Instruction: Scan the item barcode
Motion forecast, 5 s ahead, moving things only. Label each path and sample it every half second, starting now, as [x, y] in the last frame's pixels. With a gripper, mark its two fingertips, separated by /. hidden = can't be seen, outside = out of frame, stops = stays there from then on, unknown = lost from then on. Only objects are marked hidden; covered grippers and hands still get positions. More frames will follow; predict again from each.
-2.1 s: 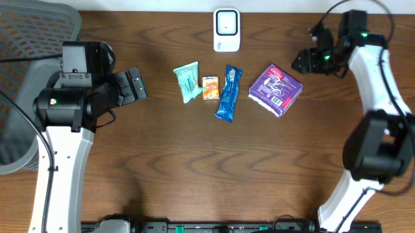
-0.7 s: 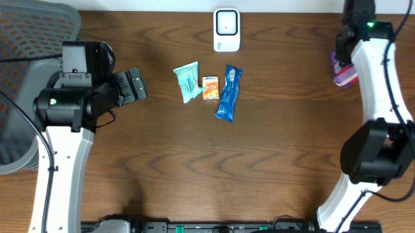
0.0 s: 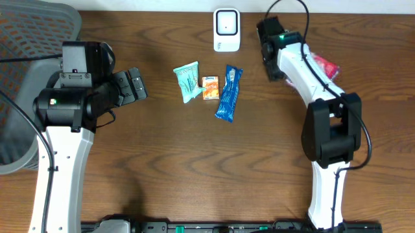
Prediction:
purple and red pack: [313, 74] [308, 74] [307, 73] [325, 71] [330, 72] [330, 72] [340, 72] stops
blue Oreo packet: [229, 93] [229, 93] [229, 93] [229, 93] [229, 93] [229, 93] [229, 93] [229, 93] [229, 93] [232, 93] [280, 83]
right gripper: [282, 78]/[288, 76] [303, 79]/[308, 81] [316, 79]/[321, 83] [334, 75]/[339, 79] [323, 55]/[330, 60] [300, 70]/[310, 74] [312, 76]/[322, 79] [266, 77]/[274, 79] [235, 83]/[243, 88] [235, 93]/[238, 95] [274, 88]/[279, 85]

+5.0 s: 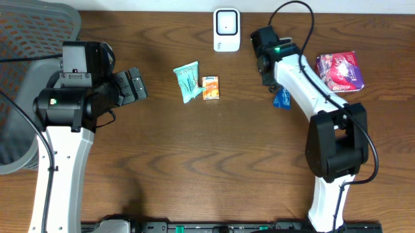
blue Oreo packet: [280, 83] hidden hidden [267, 88] [289, 79] [304, 77] [308, 77] stops
small orange pack: [211, 88] [211, 88] [211, 88] [211, 88] [211, 88] [211, 88] [211, 88] [211, 88] [211, 89] [213, 90] [222, 83]
right gripper: [274, 88]/[279, 85] [239, 105]/[245, 102] [255, 88]/[260, 92] [266, 83]/[270, 87] [284, 75]/[291, 77] [289, 71]/[302, 73] [264, 72]/[281, 75] [226, 77]/[239, 79] [207, 84]/[216, 86] [213, 89]/[219, 90] [222, 83]/[226, 86]

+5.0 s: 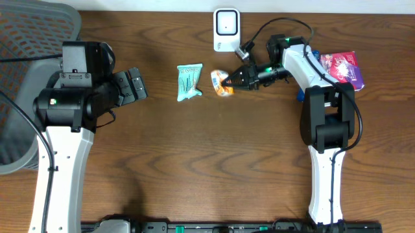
purple and red pack: [340, 72] [340, 72] [340, 72] [340, 72] [340, 72] [340, 72] [339, 73] [339, 73] [339, 73] [308, 53] [269, 28]
small orange pack: [222, 83] [216, 67] hidden hidden hidden hidden hidden hidden hidden hidden hidden
right gripper: [222, 83]/[226, 86] [216, 66]/[221, 69] [221, 32]/[227, 32] [221, 23]/[227, 21] [292, 34]/[299, 34] [382, 48]/[388, 50] [385, 57]/[392, 61] [367, 66]/[374, 70] [349, 74]/[356, 79] [316, 54]/[322, 59] [279, 26]/[285, 32]

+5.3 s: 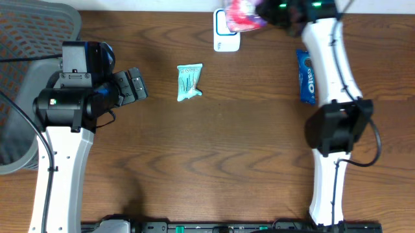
purple and red pack: [246, 12] [281, 16] [317, 19] [347, 31] [374, 50] [400, 69] [405, 72] stops
blue Oreo packet: [306, 76] [306, 76] [306, 76] [306, 76] [306, 76] [306, 76] [297, 74] [285, 71] stops
right gripper: [256, 10]/[262, 16] [290, 14]/[295, 20] [323, 18]/[329, 25] [333, 28]/[342, 35] [327, 40]/[342, 48] [320, 53]/[341, 61] [291, 64]/[315, 72] [255, 76]/[282, 82] [266, 68]/[290, 77] [277, 61]/[298, 73] [271, 62]/[284, 73]

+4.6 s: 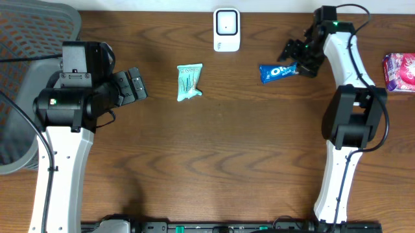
blue Oreo packet: [286, 70] [285, 69] [264, 74] [252, 64] [241, 54] [229, 47] [217, 40] [230, 40] [339, 61] [410, 83] [409, 100]
right gripper: [279, 60]/[300, 72] [271, 64]/[281, 74] [252, 77]/[257, 80] [241, 67]/[246, 70] [230, 57]/[235, 60] [221, 49]/[225, 53] [212, 42]/[216, 47] [223, 42]/[227, 47] [332, 59]/[336, 64] [375, 67]/[383, 72] [317, 61]/[333, 66]

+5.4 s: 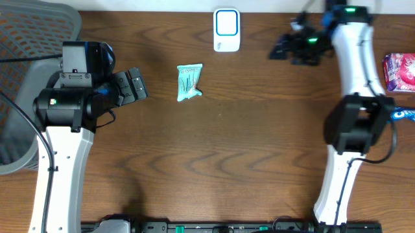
mint green packet: [189, 82] [189, 82] [196, 86] [210, 95] [214, 100] hidden [220, 95] [231, 90] [246, 87] [248, 93] [248, 93]
right gripper: [270, 56]/[292, 61] [199, 77]/[210, 80] [200, 89]/[208, 93] [218, 93]/[223, 98] [214, 104]/[223, 106] [206, 114]/[216, 111] [215, 101]/[221, 100] [228, 96]/[234, 100] [244, 91]/[249, 95] [272, 85]/[281, 97] [246, 83]/[254, 88]

